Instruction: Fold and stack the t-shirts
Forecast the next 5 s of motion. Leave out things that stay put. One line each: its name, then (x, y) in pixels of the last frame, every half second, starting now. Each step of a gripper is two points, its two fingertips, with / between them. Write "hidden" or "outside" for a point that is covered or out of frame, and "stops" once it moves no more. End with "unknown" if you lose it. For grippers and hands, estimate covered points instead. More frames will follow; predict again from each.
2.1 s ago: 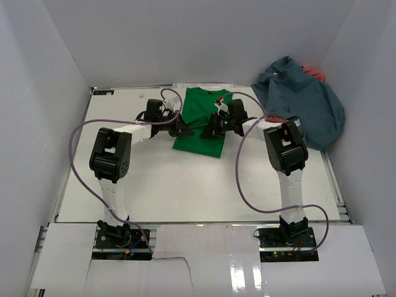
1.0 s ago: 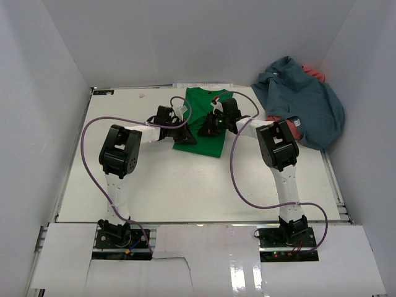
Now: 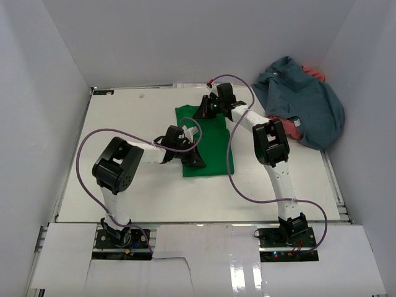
green t-shirt: (205, 142) (202, 150) (200, 157) (200, 162) (200, 163) (200, 163) (200, 163) (200, 163) (200, 163) (200, 166) (199, 171)
robot's left gripper: (205, 166)/(205, 166) (198, 176)/(198, 176) (196, 187)/(196, 187) (199, 190)/(199, 190) (194, 173)/(200, 171) (174, 190)/(180, 187) (170, 198)/(177, 194) (168, 204)/(176, 198) (173, 198)/(179, 194) (178, 198)/(178, 198) (178, 208)/(178, 208)
robot's right gripper: (194, 117)/(194, 117) (205, 122)/(210, 123) (219, 151)/(233, 152) (225, 183)/(238, 186) (218, 196)/(229, 199) (221, 201)/(224, 202) (223, 202)/(223, 202) (223, 202)/(223, 202) (224, 202)/(224, 202) (225, 203)/(225, 203) (228, 207)/(228, 207)

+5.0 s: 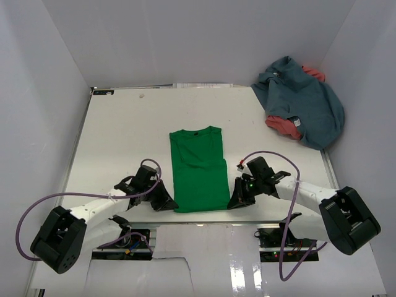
green t-shirt: (199, 171) (197, 172) (196, 167) (195, 158) (195, 152) (194, 147) (194, 143) (196, 139) (197, 134) stops
robot's left gripper: (178, 207)/(178, 207) (181, 206)/(181, 206) (177, 198)/(177, 198) (175, 175)/(175, 175) (170, 157)/(170, 157) (171, 140)/(171, 140) (173, 130)/(173, 130) (176, 119)/(176, 119) (179, 112)/(179, 112) (182, 110)/(182, 110) (186, 117)/(186, 116)
robot's right gripper: (228, 207)/(228, 207) (228, 204)/(228, 204) (223, 193)/(223, 193) (218, 177)/(218, 177) (218, 160)/(218, 160) (216, 149)/(216, 149) (218, 139)/(218, 139) (221, 131)/(221, 131) (223, 124)/(223, 124) stops

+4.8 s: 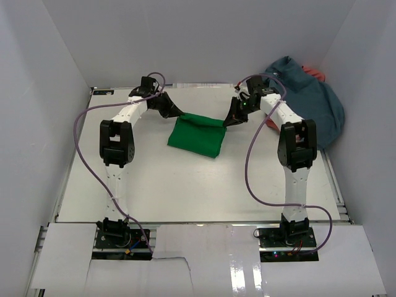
robot's left gripper: (184, 114)/(184, 114) (188, 115)/(189, 114) (187, 110)/(189, 107) (184, 104)/(187, 101) (193, 108)/(195, 106) (196, 107)/(198, 105) (196, 117)/(198, 116) (188, 117)/(192, 116) (182, 111)/(186, 110) (190, 111)/(192, 110) (194, 139)/(195, 137)
robot's right gripper: (224, 125)/(224, 125) (224, 123)/(224, 123) (223, 118)/(228, 121) (223, 119)/(229, 122) (218, 120)/(220, 121) (216, 118)/(216, 118) (219, 123)/(219, 123) (219, 122)/(219, 122) (218, 112)/(219, 112) (205, 118)/(206, 119) (193, 140)/(193, 140)

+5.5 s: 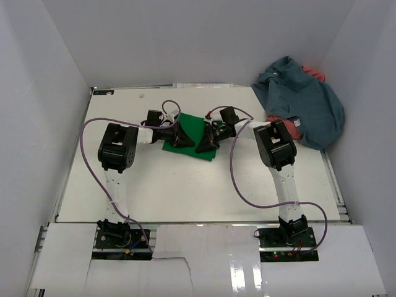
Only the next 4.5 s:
green t-shirt: (191, 137) (188, 133) (186, 130) (177, 124) (155, 116) (129, 108) (123, 103) (115, 102) (110, 102) (110, 101)
robot's left gripper: (194, 145)/(194, 144) (190, 147)/(191, 146) (189, 144)/(190, 143) (174, 127)/(175, 126) (152, 121)/(153, 119) (124, 113)/(125, 110) (120, 107)/(122, 103) (111, 107)/(113, 103) (107, 106)/(111, 100) (104, 98)/(108, 91)
robot's right gripper: (195, 152)/(196, 152) (197, 146)/(197, 146) (197, 138)/(200, 140) (206, 132)/(210, 133) (211, 142)/(215, 143) (214, 148)/(219, 148) (218, 155)/(223, 155) (218, 155)/(223, 156) (218, 158)/(222, 158) (219, 161)/(223, 162)

